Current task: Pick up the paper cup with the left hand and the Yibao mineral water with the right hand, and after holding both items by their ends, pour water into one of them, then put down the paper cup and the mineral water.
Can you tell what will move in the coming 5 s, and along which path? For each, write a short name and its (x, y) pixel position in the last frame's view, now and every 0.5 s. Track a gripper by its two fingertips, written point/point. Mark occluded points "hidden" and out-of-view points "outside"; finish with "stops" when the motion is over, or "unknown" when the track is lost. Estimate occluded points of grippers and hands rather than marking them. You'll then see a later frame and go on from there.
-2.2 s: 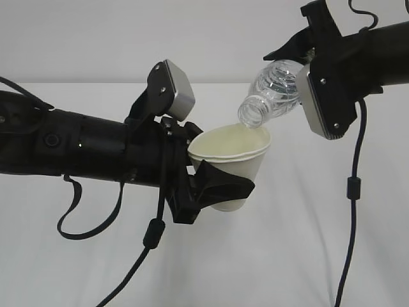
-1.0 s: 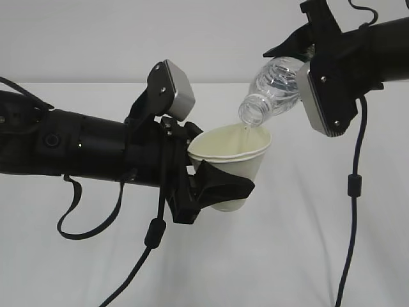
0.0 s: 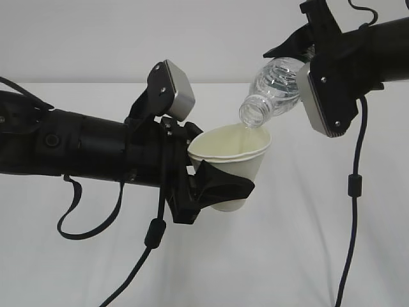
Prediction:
white paper cup: (230, 166) (230, 166) (230, 166) (230, 166) (230, 166) (231, 168) (231, 169) (232, 176) stops
clear water bottle with green label: (288, 80) (288, 80) (288, 81) (288, 81) (289, 82) (289, 79) (288, 74) (288, 74) (288, 74) (288, 71) (288, 70)
robot's left gripper: (235, 162)/(247, 186) (235, 162)/(247, 186) (235, 162)/(247, 186) (235, 162)/(247, 186) (235, 162)/(247, 186) (237, 163)/(248, 188) (237, 165)/(249, 189) (238, 172)/(249, 196) stops
robot's right gripper: (281, 89)/(270, 58) (281, 89)/(270, 58) (281, 89)/(270, 58) (282, 89)/(270, 59) (283, 90)/(271, 60) (283, 89)/(271, 59) (283, 81)/(271, 51) (283, 81)/(271, 51) (283, 81)/(271, 51) (283, 81)/(271, 51) (283, 77)/(271, 47)

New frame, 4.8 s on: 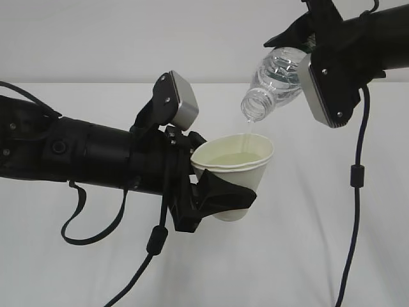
white paper cup: (232, 176) (232, 176) (232, 176) (232, 176) (232, 176) (231, 173) (229, 169) (229, 168) (229, 165) stops
clear water bottle with green label: (288, 70) (288, 70) (288, 70) (288, 70) (288, 70) (288, 70) (288, 70) (287, 69) (283, 64) (278, 46) (274, 30)
robot's left gripper: (238, 172)/(249, 196) (238, 172)/(249, 196) (238, 172)/(249, 196) (238, 171)/(249, 195) (238, 171)/(249, 195) (236, 168)/(248, 191) (234, 166)/(247, 188) (234, 165)/(247, 187) (234, 161)/(248, 182) stops
robot's right gripper: (283, 77)/(271, 47) (283, 77)/(271, 47) (283, 77)/(271, 47) (283, 77)/(271, 47) (283, 77)/(271, 47) (283, 77)/(271, 47) (283, 77)/(271, 47) (281, 79)/(270, 47) (275, 80)/(267, 46) (266, 73)/(264, 36) (261, 59)/(265, 22)

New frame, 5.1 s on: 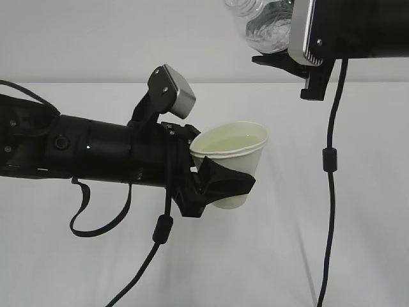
clear water bottle with green label: (273, 26) (273, 12) (276, 1) (280, 0) (286, 0) (292, 0) (305, 1) (319, 3) (328, 10) (333, 23) (342, 38)
robot's right gripper: (260, 58)/(265, 20) (258, 49)/(268, 14) (257, 35)/(272, 4) (259, 20)/outside (266, 10)/outside (271, 11)/outside (285, 15)/outside (296, 21)/(321, 7) (311, 22)/(336, 11) (305, 42)/(329, 33) (316, 60)/(339, 53)

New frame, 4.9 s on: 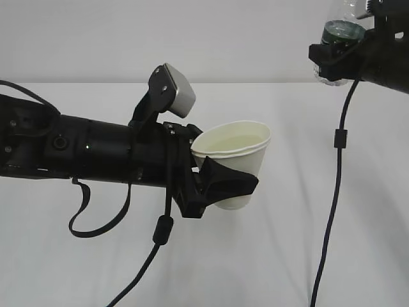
clear water bottle with green label: (341, 35) (343, 46) (345, 57) (342, 75) (336, 92) (330, 107) (327, 115) (326, 116) stops
robot's right gripper: (316, 53)/(339, 46) (317, 64)/(340, 59) (318, 76)/(341, 71) (316, 94)/(339, 90) (310, 111)/(331, 107) (305, 124)/(325, 120) (303, 130)/(323, 125) (302, 131)/(323, 125) (302, 129)/(322, 124) (300, 129)/(325, 124) (299, 132)/(326, 127)

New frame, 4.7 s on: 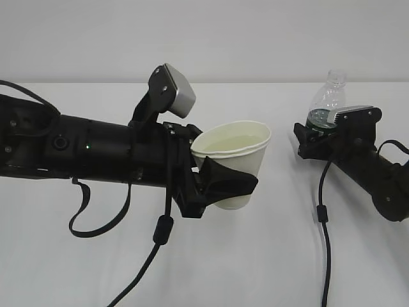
white paper cup: (231, 164) (231, 164) (231, 164) (231, 164) (231, 164) (230, 164) (226, 162) (221, 148) (214, 130) (200, 118) (181, 109)
robot's left gripper: (237, 161)/(250, 182) (237, 161)/(250, 182) (237, 161)/(250, 182) (237, 161)/(250, 182) (237, 161)/(250, 182) (237, 161)/(250, 182) (231, 161)/(245, 181) (225, 146)/(241, 164) (217, 127)/(235, 144) (204, 117)/(222, 132) (184, 109)/(202, 122)
robot's right gripper: (299, 128)/(326, 123) (300, 139)/(327, 134) (302, 141)/(329, 136) (302, 141)/(330, 136) (307, 143)/(336, 137) (313, 133)/(343, 127) (321, 132)/(352, 125) (325, 129)/(357, 122) (326, 126)/(359, 119) stops

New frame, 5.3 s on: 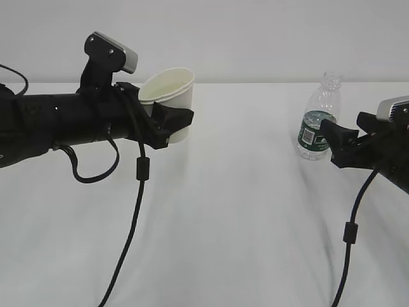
white paper cup: (167, 105) (152, 100) (140, 96) (128, 93) (116, 91) (100, 88) (102, 101) (98, 108) (88, 106) (88, 114) (90, 124)
robot's left gripper: (169, 104)/(187, 115) (155, 99)/(173, 109) (145, 96)/(163, 105) (130, 92)/(149, 101) (118, 92)/(137, 99) (101, 88)/(120, 94) (103, 104)/(122, 110) (99, 110)/(118, 115) (85, 106)/(105, 110) (89, 116)/(108, 119) (90, 126)/(108, 128)

